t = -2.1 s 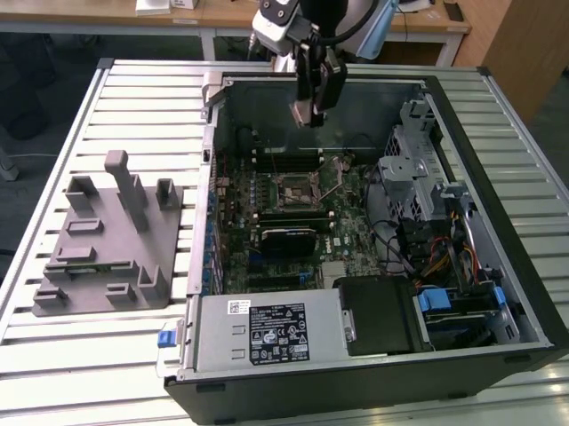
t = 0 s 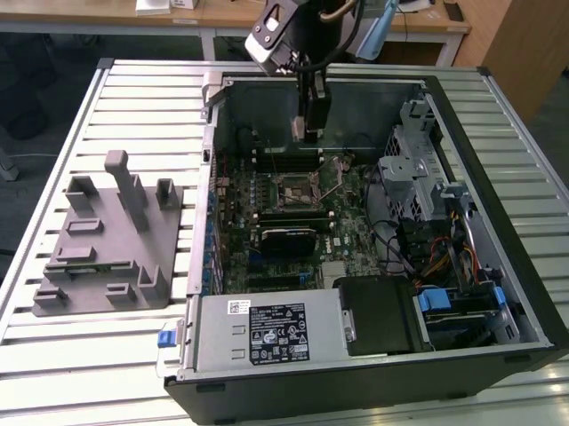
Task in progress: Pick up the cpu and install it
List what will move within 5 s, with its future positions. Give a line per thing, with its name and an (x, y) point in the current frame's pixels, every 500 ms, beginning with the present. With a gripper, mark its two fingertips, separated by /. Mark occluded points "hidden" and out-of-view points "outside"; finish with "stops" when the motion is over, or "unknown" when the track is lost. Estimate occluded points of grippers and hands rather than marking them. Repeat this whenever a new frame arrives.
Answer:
silver square CPU: (304, 129) (304, 132) (303, 136) (303, 140) (302, 144) (302, 147) (301, 151) (301, 154) (300, 157) (300, 160) (299, 164)
gripper: (301, 173)/(295, 153) (300, 174)/(295, 154) (300, 178)/(295, 159) (299, 182)/(294, 163) (299, 187)/(294, 167) (299, 189)/(293, 169) (299, 192)/(293, 172) (298, 195)/(292, 175) (297, 197)/(292, 178) (297, 201)/(291, 182) (296, 204)/(291, 184)

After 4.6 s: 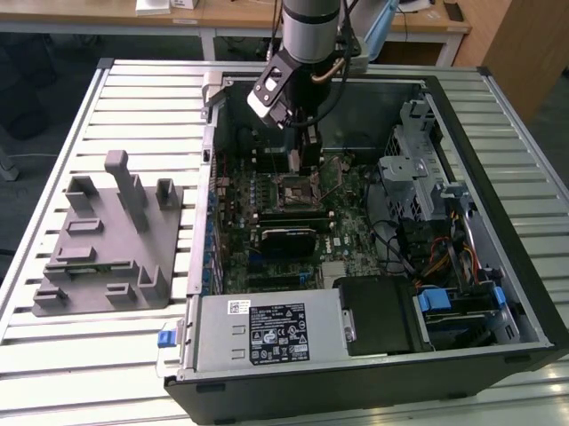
silver square CPU: (300, 161) (299, 164) (298, 168) (298, 171) (298, 173) (298, 176) (298, 179) (298, 181) (297, 183) stops
gripper: (297, 202)/(291, 183) (296, 204)/(291, 185) (295, 207)/(290, 188) (294, 210)/(290, 191) (294, 212)/(290, 193) (294, 215)/(290, 196) (294, 218)/(289, 198) (293, 220)/(289, 201) (293, 221)/(289, 202) stops

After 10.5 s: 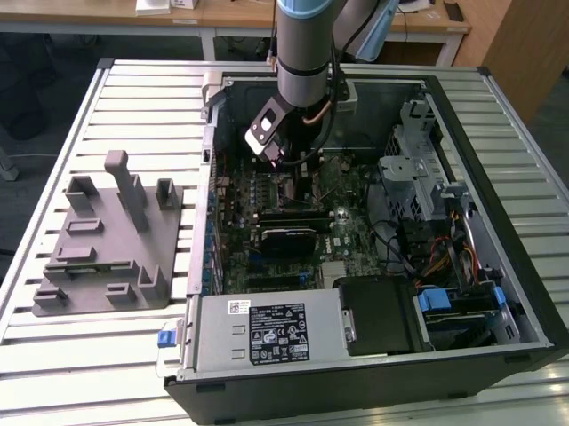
gripper: (292, 227)/(288, 205) (291, 222)/(289, 208) (290, 216)/(289, 212) (290, 213)/(289, 212) (290, 212)/(289, 211) (290, 210)/(289, 210) (290, 207)/(289, 206) (290, 202)/(289, 202) (290, 197)/(290, 197) stops

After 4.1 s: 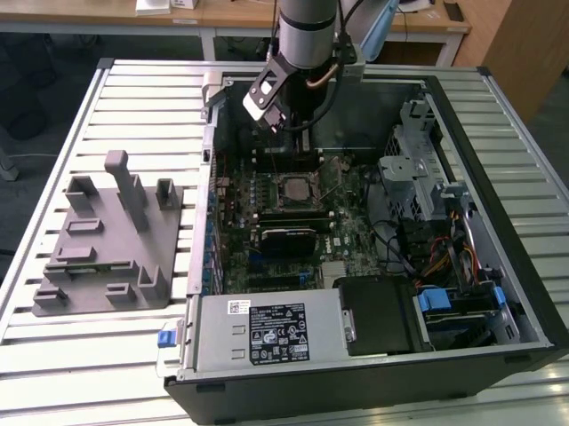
gripper: (290, 196)/(290, 196) (290, 195)/(290, 194) (290, 198)/(290, 197) (298, 198)/(297, 197) (305, 198)/(305, 197) (313, 197)/(313, 197) (320, 197)/(319, 196) (325, 196)/(325, 196) (330, 196)/(330, 195) (335, 195)/(335, 195) (340, 194)/(340, 194)

